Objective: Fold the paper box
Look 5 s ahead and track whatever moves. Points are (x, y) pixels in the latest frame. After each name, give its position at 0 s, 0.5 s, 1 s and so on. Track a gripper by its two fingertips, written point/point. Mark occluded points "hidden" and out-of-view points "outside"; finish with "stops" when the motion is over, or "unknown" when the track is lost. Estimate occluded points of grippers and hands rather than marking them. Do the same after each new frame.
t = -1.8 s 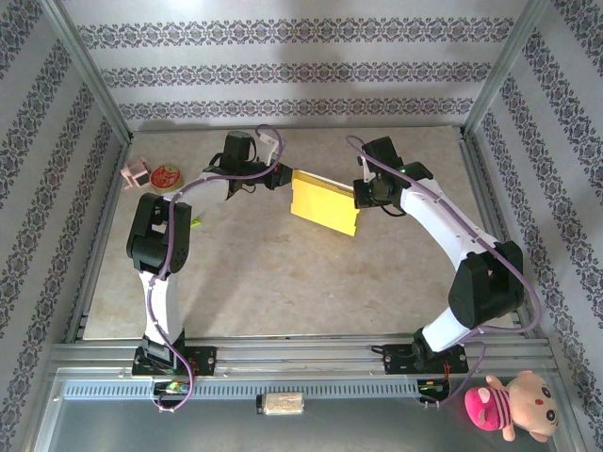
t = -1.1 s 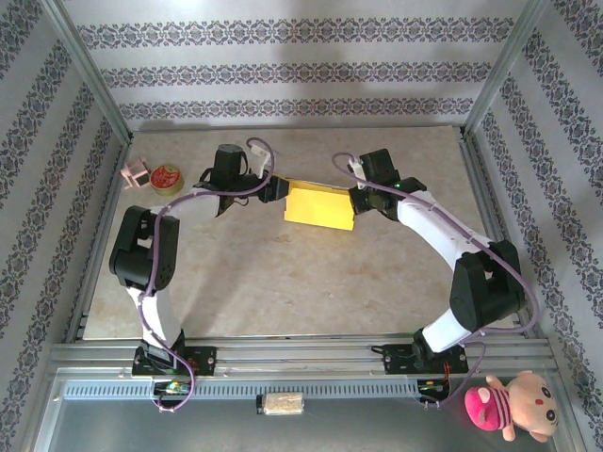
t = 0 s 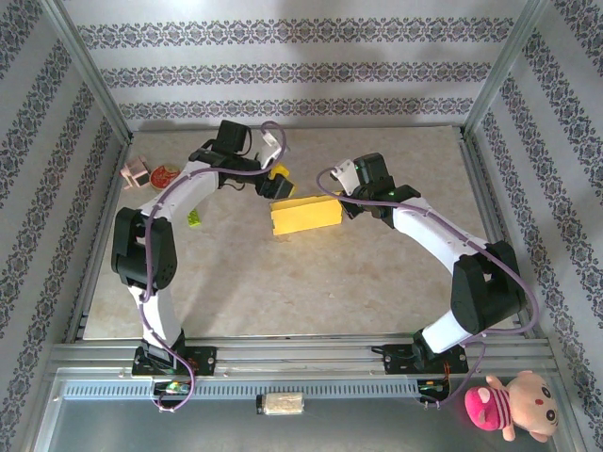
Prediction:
robot's left gripper: (289, 175)/(297, 189) (296, 202)/(302, 213) stops

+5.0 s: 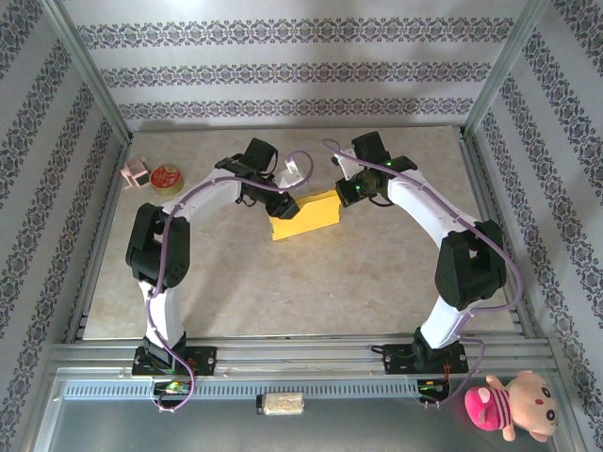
robot's left gripper: (293, 203)/(298, 212) (291, 178)/(303, 190) (244, 178)/(259, 176) (248, 198)/(257, 186) (259, 210)/(267, 197) (261, 213)/(265, 206) (264, 223)/(274, 209) (267, 224)/(277, 210) (268, 224)/(275, 211) (269, 222)/(273, 216) (269, 220)/(272, 216)

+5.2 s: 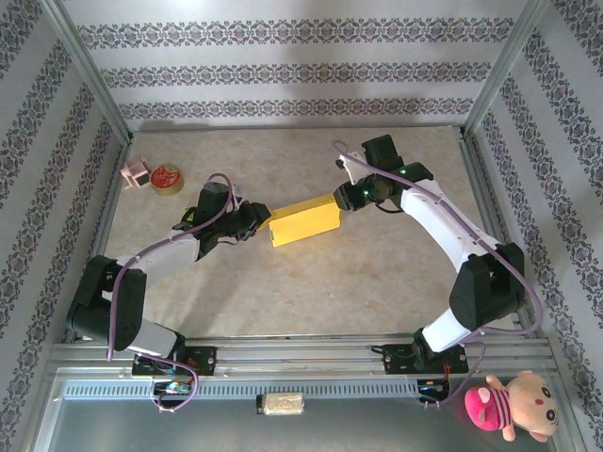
yellow paper box: (304, 219) (305, 219) (305, 220) (306, 219) (306, 218) (306, 218) (306, 218) (308, 205) (306, 191) (304, 207) (305, 212)
robot's left gripper: (269, 220)/(272, 216) (269, 220)/(272, 216) (268, 220)/(272, 216) (268, 219)/(272, 216) (265, 211)/(275, 206) (260, 212)/(275, 204) (268, 216)/(273, 213) (273, 197)/(276, 195) (272, 184)/(276, 182) (268, 230)/(277, 226) (265, 204)/(283, 200)
robot's right gripper: (337, 199)/(345, 196) (337, 181)/(349, 182) (336, 197)/(346, 199) (340, 202)/(344, 203) (343, 202)/(354, 204) (333, 194)/(349, 197) (333, 206)/(342, 208) (335, 191)/(342, 193) (335, 184)/(341, 185) (330, 220)/(340, 220) (328, 192)/(344, 196)

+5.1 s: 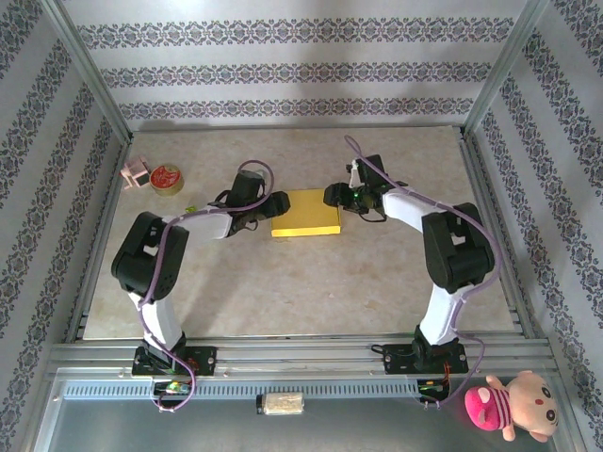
yellow paper box: (305, 212) (305, 209) (300, 169) (296, 153) stops
robot's left gripper: (268, 207)/(286, 202) (273, 210)/(284, 206) (268, 169)/(278, 164) (266, 152)/(275, 148) (264, 153)/(284, 144) (248, 147)/(272, 136) (204, 148)/(236, 148) (187, 219)/(220, 219) (164, 220)/(200, 216) (161, 227)/(196, 223) (174, 210)/(207, 210)
robot's right gripper: (327, 198)/(343, 203) (327, 208)/(338, 212) (320, 162)/(330, 167) (316, 149)/(327, 155) (311, 144)/(332, 156) (318, 124)/(342, 134) (355, 139)/(387, 140) (393, 206)/(428, 208) (391, 207)/(423, 208) stops

